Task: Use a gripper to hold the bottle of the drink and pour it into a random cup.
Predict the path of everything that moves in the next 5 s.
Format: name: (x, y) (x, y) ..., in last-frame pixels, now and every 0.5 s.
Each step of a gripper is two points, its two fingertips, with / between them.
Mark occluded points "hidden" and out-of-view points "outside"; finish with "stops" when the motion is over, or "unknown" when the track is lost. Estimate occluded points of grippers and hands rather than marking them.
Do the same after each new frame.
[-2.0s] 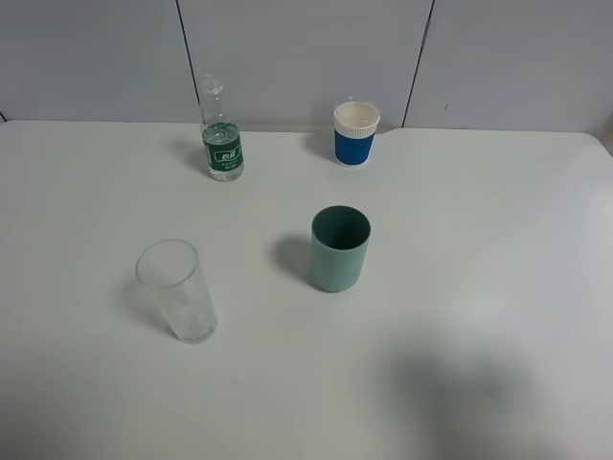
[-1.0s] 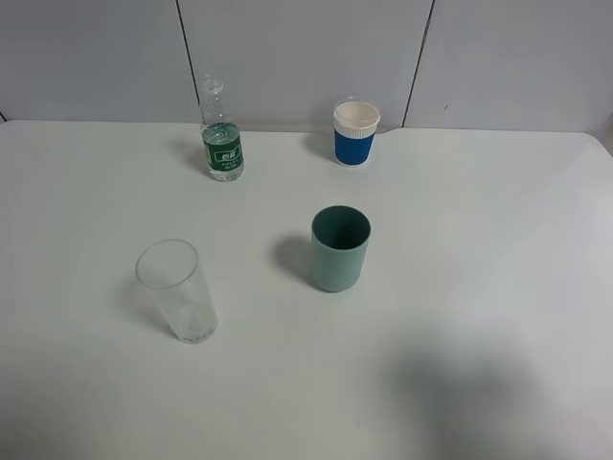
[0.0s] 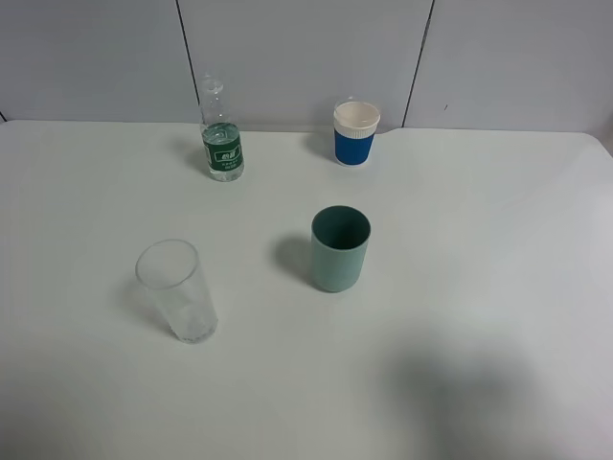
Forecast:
black robot gripper: outside outside outside outside outside outside (99, 139)/(36, 102) (138, 133)/(77, 97) (170, 134)/(113, 97) (191, 142)/(143, 105) (212, 147)/(171, 110)

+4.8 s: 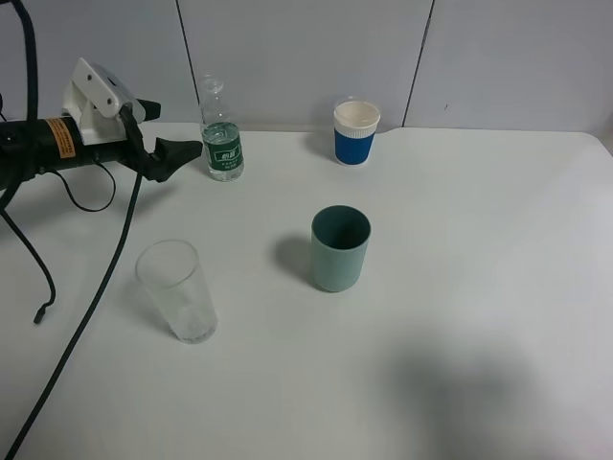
clear plastic bottle with green label: (221, 133) (221, 133) (221, 133) (221, 133) (225, 133) (231, 136) (227, 126) (212, 97) (217, 94) (228, 99) (239, 103)
black robot gripper: (203, 148)/(161, 109) (226, 146)/(186, 111) (249, 145)/(211, 112) (268, 146)/(232, 116) (268, 145)/(236, 118) (263, 142)/(240, 123) (259, 129)/(238, 112) (245, 103)/(222, 86) (246, 104)/(221, 83) (252, 112)/(225, 87) (259, 121)/(228, 91)

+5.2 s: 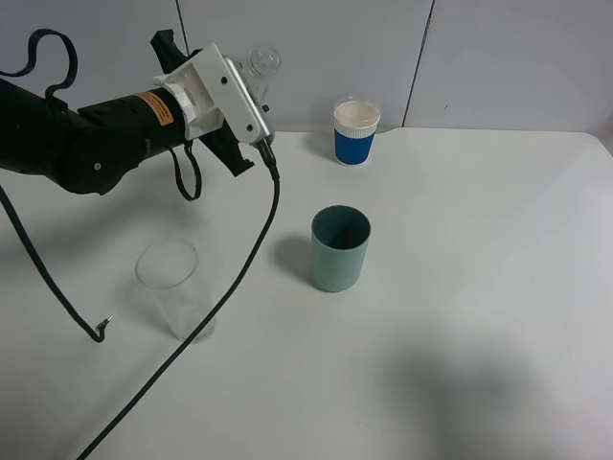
clear plastic bottle with green label: (237, 102) (242, 117) (251, 121) (258, 129) (266, 136) (268, 140) stops
black robot gripper: (257, 119)/(227, 88) (266, 128)/(256, 84) (265, 132)/(266, 87) (271, 141)/(275, 96) (277, 150)/(284, 105) (278, 152)/(286, 106) stops

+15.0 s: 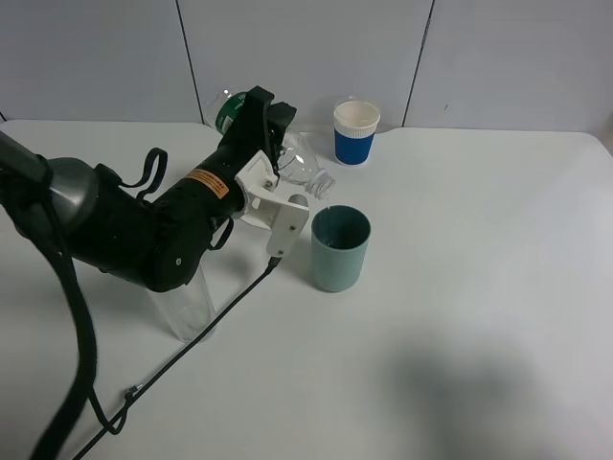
black robot gripper: (273, 152)/(296, 110) (273, 152)/(296, 110) (273, 152)/(297, 111) (274, 152)/(297, 111) (276, 153)/(300, 112) (279, 154)/(306, 115) stops

